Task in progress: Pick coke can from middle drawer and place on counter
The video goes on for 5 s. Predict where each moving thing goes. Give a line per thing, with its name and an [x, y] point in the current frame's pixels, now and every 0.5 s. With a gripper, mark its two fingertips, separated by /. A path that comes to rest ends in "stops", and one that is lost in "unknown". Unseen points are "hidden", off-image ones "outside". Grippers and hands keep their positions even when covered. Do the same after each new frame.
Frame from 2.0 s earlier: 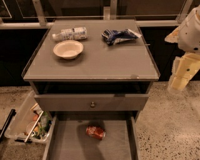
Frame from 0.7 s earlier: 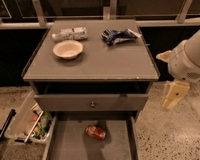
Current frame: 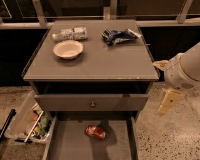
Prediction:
robot gripper with yellow fingers: [152, 64]/[159, 114] [148, 67]/[155, 117] [135, 78]/[142, 126] [125, 87]/[131, 134] [122, 93]/[127, 138] [119, 98]/[122, 141] [113, 107]/[115, 148] [108, 114]/[108, 154] [105, 117]/[105, 156] [102, 119]/[101, 157] [100, 118]/[98, 153]

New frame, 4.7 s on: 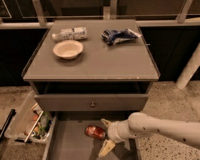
red coke can: [95, 132] [95, 132] [95, 132] [95, 132] [95, 132] [95, 132] [95, 133] [95, 133] [97, 134] [99, 134] [103, 131]
robot gripper with yellow fingers: [101, 119]/[100, 156] [100, 118]/[97, 151] [101, 116]/[96, 148] [102, 116]/[97, 147] [102, 119]/[95, 150] [100, 122]/[94, 146] [99, 125]/[94, 142] [98, 127]/[95, 140] [100, 127]/[97, 140] [101, 128]/[99, 141] [105, 124]/[104, 138]

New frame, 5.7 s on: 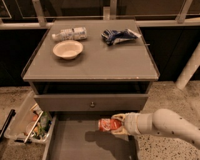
red coke can: [110, 125] [111, 119] [113, 117] [116, 107] [119, 96] [122, 82] [123, 75] [125, 72] [129, 59] [128, 50] [127, 47]
robot gripper with yellow fingers: [112, 117]/[111, 132] [112, 111]/[112, 126] [113, 109]/[114, 125] [116, 98]/[118, 115] [119, 86]/[122, 105] [123, 71]/[125, 91] [124, 64]/[125, 84] [125, 60]/[127, 81] [131, 48]/[130, 68] [130, 40]/[129, 57] [129, 37]/[127, 53]

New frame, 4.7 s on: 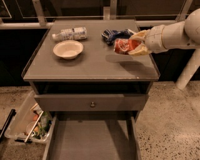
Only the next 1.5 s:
robot gripper with yellow fingers: [130, 37]/[128, 53] [128, 39]/[127, 54] [127, 40]/[126, 56] [127, 40]/[126, 56]

